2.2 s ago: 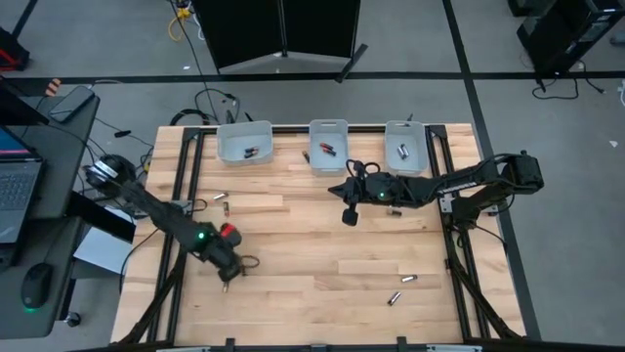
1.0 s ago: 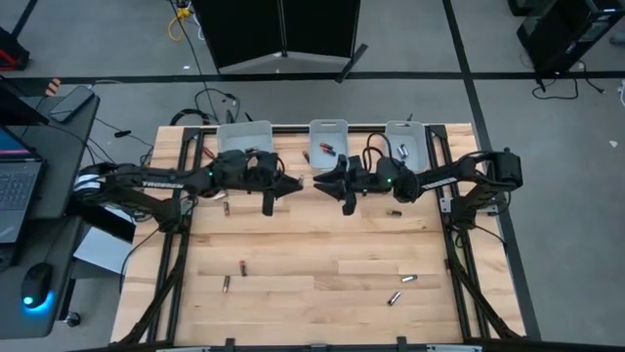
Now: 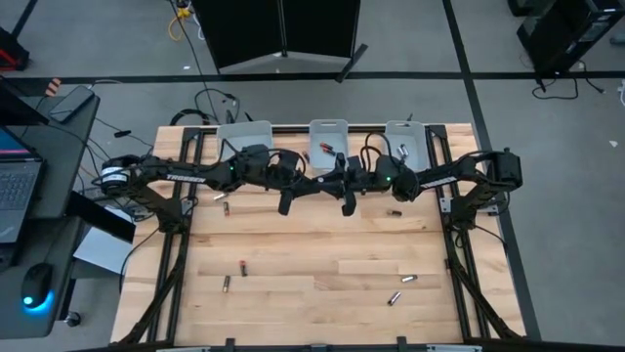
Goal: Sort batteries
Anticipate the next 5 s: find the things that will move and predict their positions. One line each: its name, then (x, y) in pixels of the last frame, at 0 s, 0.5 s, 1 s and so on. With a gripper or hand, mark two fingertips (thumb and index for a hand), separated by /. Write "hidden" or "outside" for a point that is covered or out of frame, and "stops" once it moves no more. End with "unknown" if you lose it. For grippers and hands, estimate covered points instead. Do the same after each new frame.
human hand: outside outside outside outside outside outside outside (257, 347)/(273, 336) (268, 338)/(279, 326) (272, 335)/(282, 323) (273, 333)/(283, 322)
robot's left gripper: (320, 186)/(319, 189) (310, 168)/(312, 177) (303, 175)/(305, 184) (302, 177)/(303, 185) (302, 177)/(303, 185) (299, 171)/(301, 178) (295, 157)/(295, 158) (302, 151)/(302, 152) (303, 151)/(301, 157) stops
robot's right gripper: (313, 184)/(313, 181) (327, 163)/(328, 160) (377, 141)/(379, 139) (392, 150)/(395, 149) (391, 153)/(396, 151) (393, 145)/(401, 141) (387, 140)/(388, 139) stops

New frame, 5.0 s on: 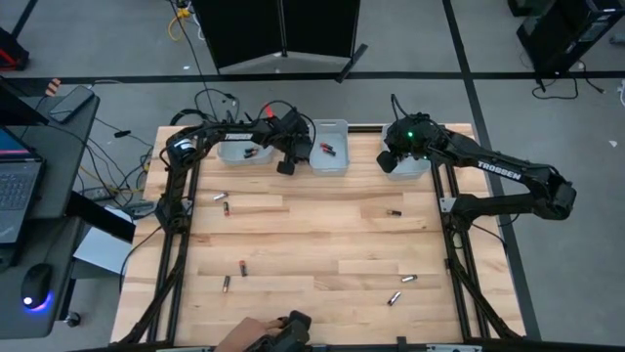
robot's left gripper: (304, 152)/(302, 159) (300, 157)/(298, 162) (295, 162)/(294, 164) (291, 163)/(291, 165) (288, 159)/(288, 161) (297, 161)/(297, 163) (295, 156)/(296, 158) (298, 162)/(299, 165) (293, 154)/(294, 156) (288, 160)/(289, 163) (289, 186)/(289, 189)
robot's right gripper: (384, 142)/(385, 142) (384, 142)/(385, 142) (385, 143)/(385, 143) (385, 143)/(385, 143) (379, 142)/(379, 142) (349, 157)/(349, 156) (312, 161)/(312, 160) (292, 154)/(292, 153) (286, 171)/(286, 170) (285, 168)/(286, 167) (290, 157)/(290, 156)

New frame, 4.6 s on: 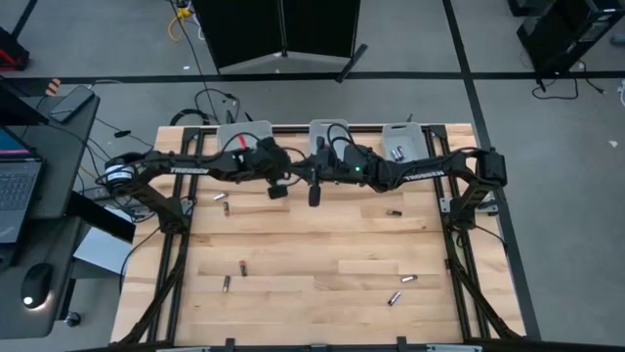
robot's left gripper: (287, 166)/(287, 169) (289, 188)/(289, 190) (288, 180)/(288, 183) (277, 162)/(278, 164) (250, 142)/(251, 143) (244, 149)/(246, 150) (245, 146)/(249, 149) (252, 141)/(253, 142) (280, 145)/(280, 145) (290, 168)/(290, 168) (290, 169)/(290, 169)
robot's right gripper: (286, 166)/(286, 165) (291, 156)/(291, 155) (294, 168)/(294, 167) (293, 182)/(293, 181) (301, 182)/(301, 182) (309, 177)/(309, 176) (311, 176)/(311, 175) (317, 176)/(317, 176) (351, 193)/(352, 192) (378, 221)/(378, 220) (400, 241)/(401, 238)

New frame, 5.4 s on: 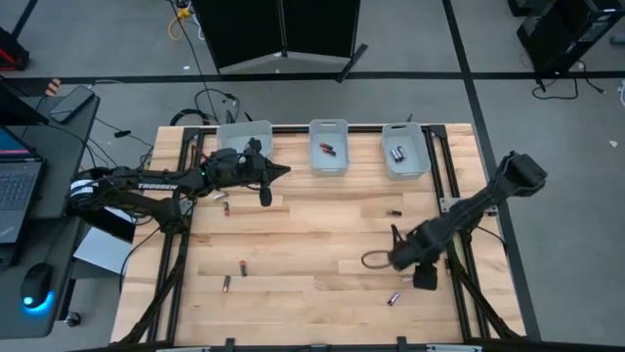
black battery: (447, 264) (447, 264) (447, 264) (447, 264) hidden hidden hidden (314, 190) (314, 190) (314, 189) hidden
robot's left gripper: (290, 169)/(290, 169) (290, 169)/(290, 169) (290, 169)/(290, 170) (290, 170)/(290, 171) (289, 165)/(289, 165) (294, 175)/(294, 175) (304, 178)/(304, 180) (307, 175)/(308, 180) (317, 176)/(317, 182) (317, 176)/(317, 178) (303, 164)/(304, 167)
robot's right gripper: (427, 273)/(428, 262) (448, 276)/(446, 257) (453, 277)/(449, 258) (450, 275)/(448, 261) (422, 266)/(418, 252) (361, 218)/(359, 204) (319, 190)/(319, 175) (314, 187)/(314, 172) (313, 188)/(313, 172) (313, 187)/(314, 168) (329, 176)/(333, 157)

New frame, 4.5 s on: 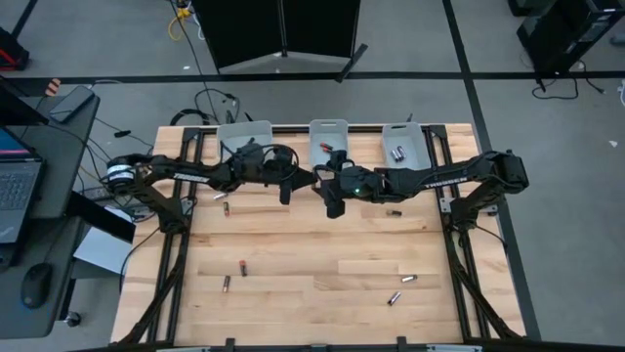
black battery: (314, 189) hidden hidden hidden hidden hidden hidden hidden hidden (243, 146) (243, 146)
robot's left gripper: (317, 176)/(317, 178) (303, 164)/(304, 167) (259, 137)/(261, 139) (240, 139)/(242, 141) (240, 146)/(242, 148) (242, 145)/(244, 147) (242, 132)/(247, 137) (240, 171)/(241, 171) (225, 192)/(226, 193) (221, 193)/(226, 199) (219, 196)/(224, 202)
robot's right gripper: (313, 187)/(314, 168) (329, 176)/(333, 157) (345, 190)/(345, 190) (345, 195)/(345, 194) stops

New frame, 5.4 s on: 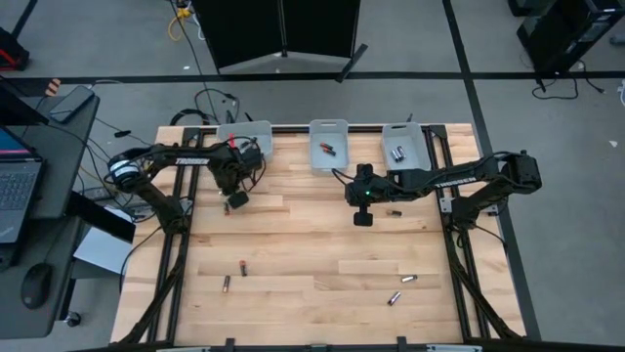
silver battery: (224, 191) hidden (317, 171) (319, 171) (320, 171) (321, 172) (323, 174) (330, 176) hidden hidden hidden
robot's left gripper: (226, 188)/(227, 189) (279, 169)/(280, 170) (317, 170)/(317, 171) (320, 173)/(320, 175) (322, 169)/(322, 171) (323, 172)/(323, 174) (324, 174)/(324, 176) (327, 174)/(328, 176) (327, 170)/(327, 172) (321, 165)/(322, 168) (318, 165)/(318, 167)
robot's right gripper: (346, 197)/(346, 197) (338, 203)/(338, 202) (330, 194)/(330, 191) (323, 184)/(325, 175) (323, 184)/(325, 175) (322, 184)/(324, 175) (323, 183)/(324, 178) (325, 183)/(325, 180) (354, 163)/(356, 161) (399, 150)/(401, 150) (404, 155)/(406, 155)

